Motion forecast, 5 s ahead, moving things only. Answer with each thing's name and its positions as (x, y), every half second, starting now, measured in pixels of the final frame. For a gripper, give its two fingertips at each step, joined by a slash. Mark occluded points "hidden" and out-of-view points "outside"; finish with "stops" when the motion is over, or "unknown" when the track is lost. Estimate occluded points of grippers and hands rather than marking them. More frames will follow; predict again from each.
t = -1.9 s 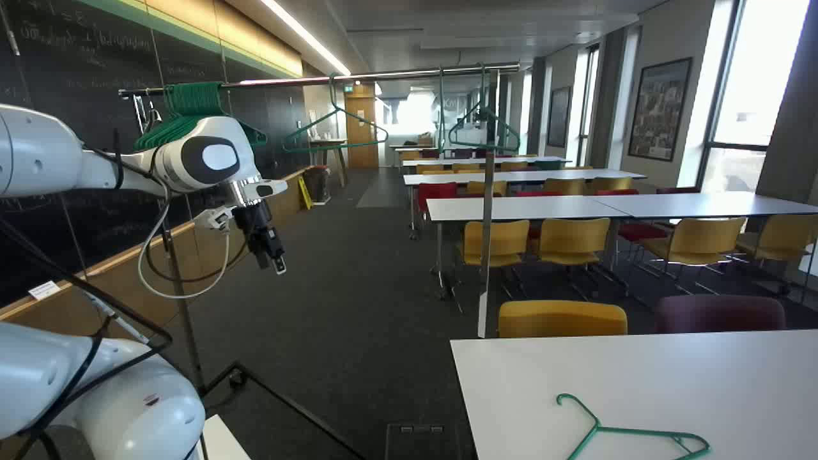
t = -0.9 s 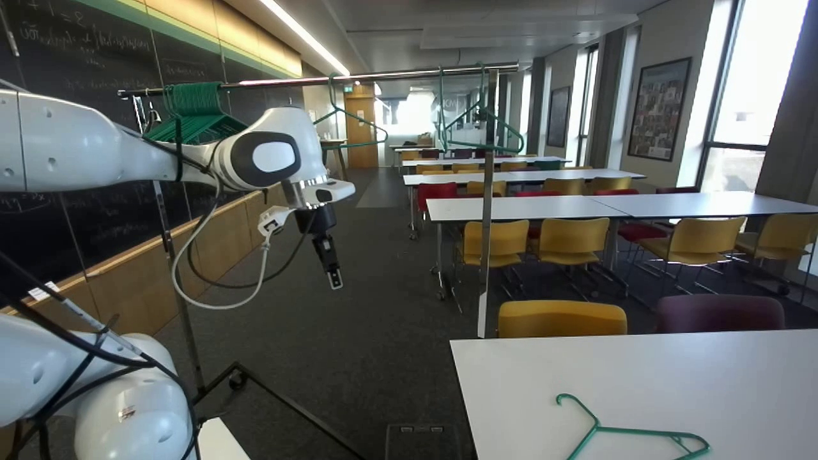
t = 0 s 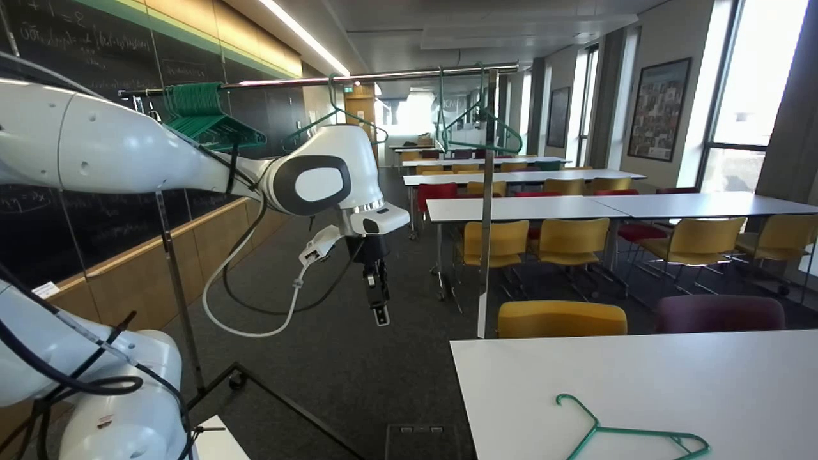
gripper: (387, 323)/(387, 301) (419, 335)/(406, 315) (490, 348)/(474, 327) (498, 347)/(482, 326) (519, 344)/(499, 323) (550, 359)/(517, 334) (565, 405)/(524, 379) (572, 407)/(530, 382) (573, 423)/(529, 401) (554, 453)/(512, 433) (546, 453)/(504, 436)

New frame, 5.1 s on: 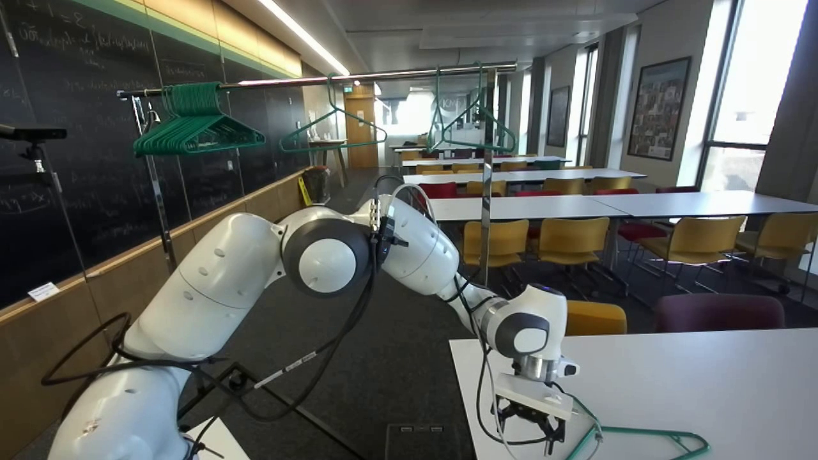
green plastic hanger: (621, 442) (621, 442) (621, 442) (621, 442) (613, 436) (603, 429) (588, 420) (571, 409) (559, 405) stops
gripper: (546, 454)/(504, 436) outside/(500, 447) outside/(507, 459) outside outside (533, 456)/(494, 441) (510, 426)/(475, 417) (489, 401)/(457, 397) (476, 389)/(445, 387) (470, 380)/(440, 379) (472, 378)/(441, 376)

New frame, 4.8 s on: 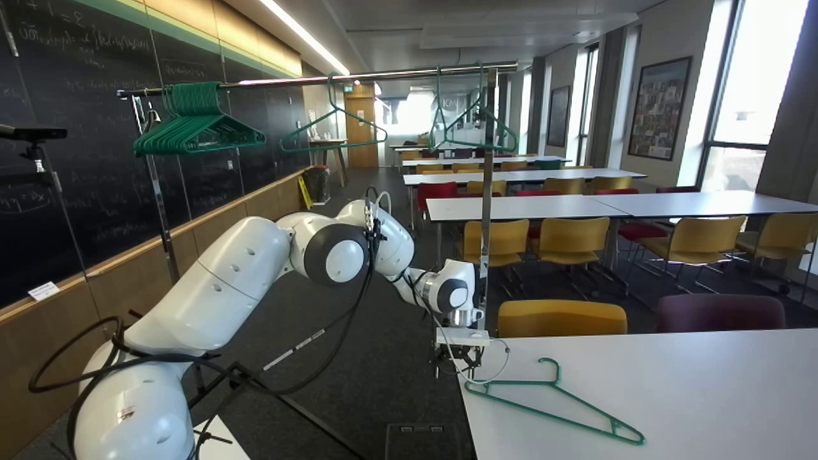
gripper: (469, 379)/(439, 377) (486, 376)/(454, 374) (515, 401)/(480, 397) (531, 414)/(497, 416) (550, 418)/(517, 426) (553, 419)/(521, 427) (557, 413)/(528, 425) (566, 416)/(538, 428) (563, 427)/(537, 437) (573, 413)/(549, 426) (576, 413)/(552, 426)

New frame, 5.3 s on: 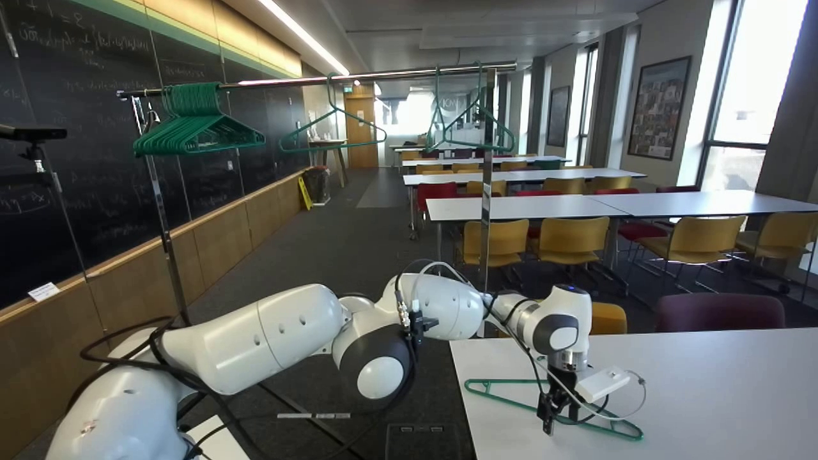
green plastic hanger: (555, 400) (555, 400) (555, 400) (552, 402) (552, 405) (553, 409) (550, 413) stops
gripper: (573, 421)/(550, 434) (575, 419)/(553, 433) (574, 421)/(553, 435) (571, 425)/(550, 441) (574, 429)/(549, 441) (569, 425)/(539, 432) (559, 433)/(528, 436) (558, 438)/(525, 438) (544, 450)/(510, 446) (572, 415)/(537, 420) (559, 409)/(529, 417)

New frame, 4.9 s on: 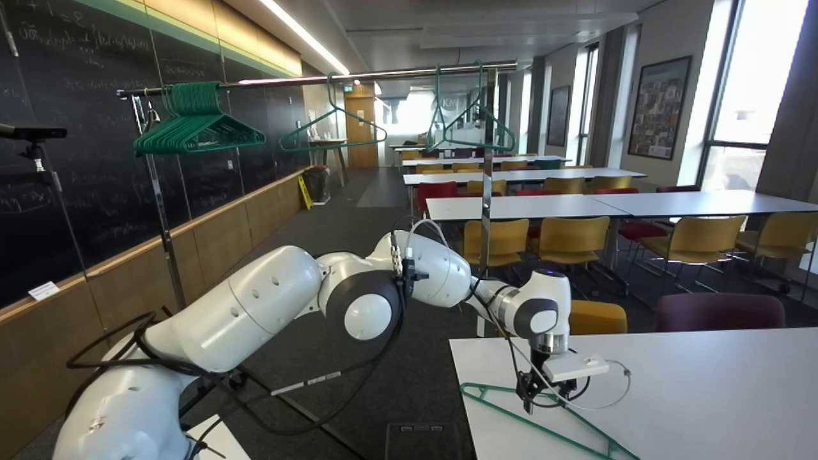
green plastic hanger: (548, 417) (548, 417) (547, 417) (546, 418) (544, 421) (540, 424) (533, 429) (525, 434) (518, 436) (512, 437) (505, 437)
gripper: (563, 407)/(531, 413) (555, 417)/(527, 425) (556, 427)/(527, 433) (557, 441)/(527, 445) (556, 445)/(525, 449) (551, 442)/(522, 448) (547, 446)/(517, 454) (538, 452)/(506, 459) (529, 455)/outside (519, 454)/(487, 459) (494, 451)/(464, 452)

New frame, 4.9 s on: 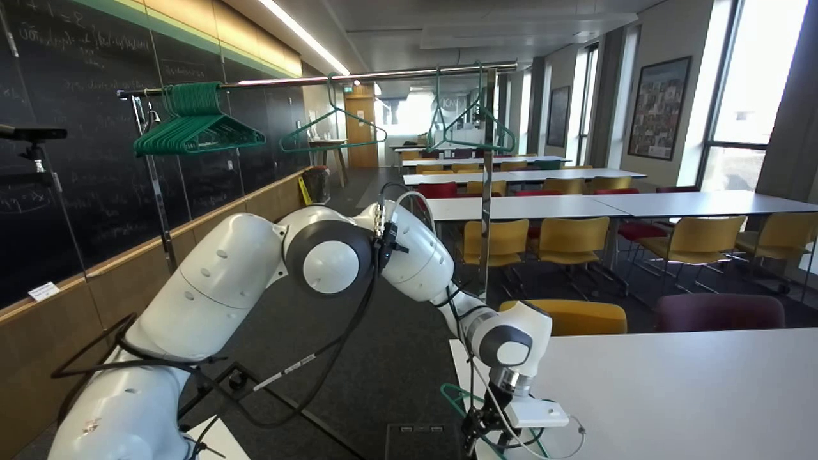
gripper: (501, 452)/(470, 454) (493, 448)/(462, 449) (531, 442)/(495, 443) (533, 444)/(496, 444) (538, 449)/(502, 454) (531, 458)/outside outside outside outside outside outside

